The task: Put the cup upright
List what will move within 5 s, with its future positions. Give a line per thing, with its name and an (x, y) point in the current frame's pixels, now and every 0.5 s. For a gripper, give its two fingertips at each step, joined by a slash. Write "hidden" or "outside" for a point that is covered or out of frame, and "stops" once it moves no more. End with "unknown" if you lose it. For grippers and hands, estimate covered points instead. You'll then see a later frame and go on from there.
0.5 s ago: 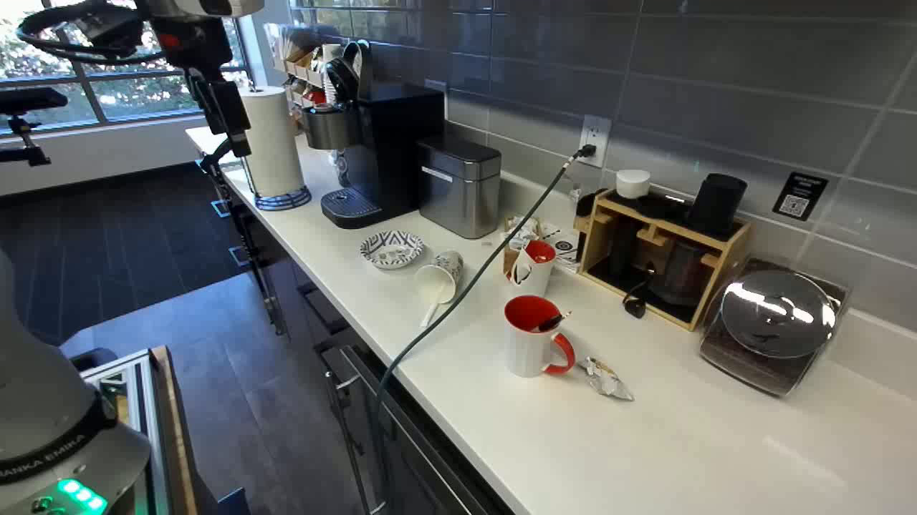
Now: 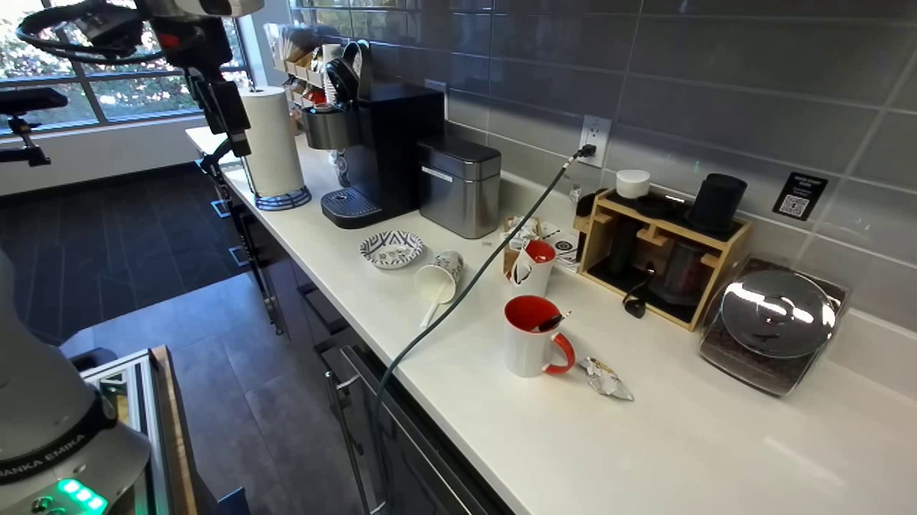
gripper: (246, 157)/(224, 136) (246, 156)/(224, 136) (246, 156)/(224, 136) (246, 156)/(224, 136) (246, 156)/(224, 136) (264, 188)/(260, 163) (318, 234)/(325, 206) (320, 236)/(328, 207) (357, 249)/(373, 215) (394, 257)/(409, 219) (389, 269)/(403, 230)

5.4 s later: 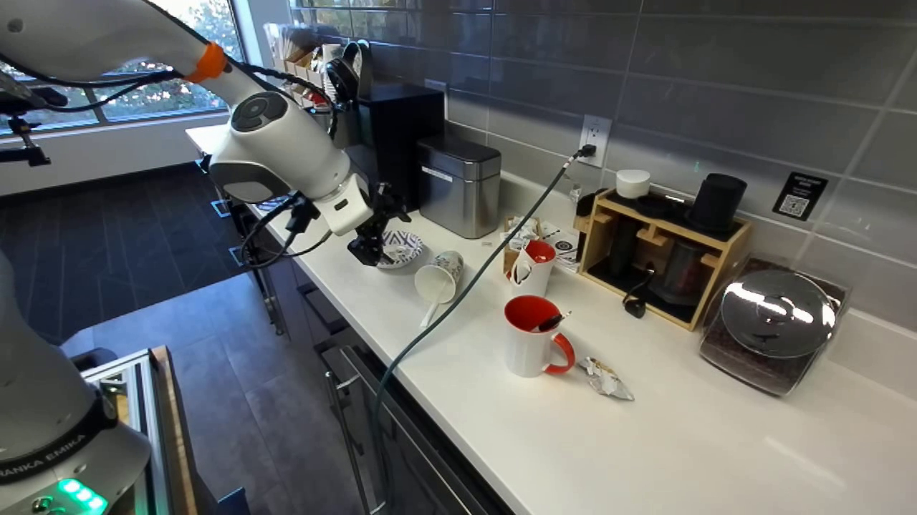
patterned paper cup: (438, 278) (438, 278) (438, 278) (441, 276) (441, 273) (437, 269) (429, 271) (425, 247) (433, 234) (445, 225) (418, 207)
white plastic utensil: (433, 305) (433, 305) (433, 305) (427, 300) (427, 293) (424, 283) (418, 283) (412, 259) (422, 242) (434, 229) (404, 205)
gripper: (390, 261)/(406, 223) (407, 257)/(417, 220) (419, 277)/(425, 240) (430, 277)/(434, 258) (443, 257)/(443, 254) (439, 257)/(439, 255) (423, 265)/(422, 263) (416, 245)/(414, 244) (422, 240)/(420, 239) (438, 237)/(436, 238) (402, 207)/(400, 208)

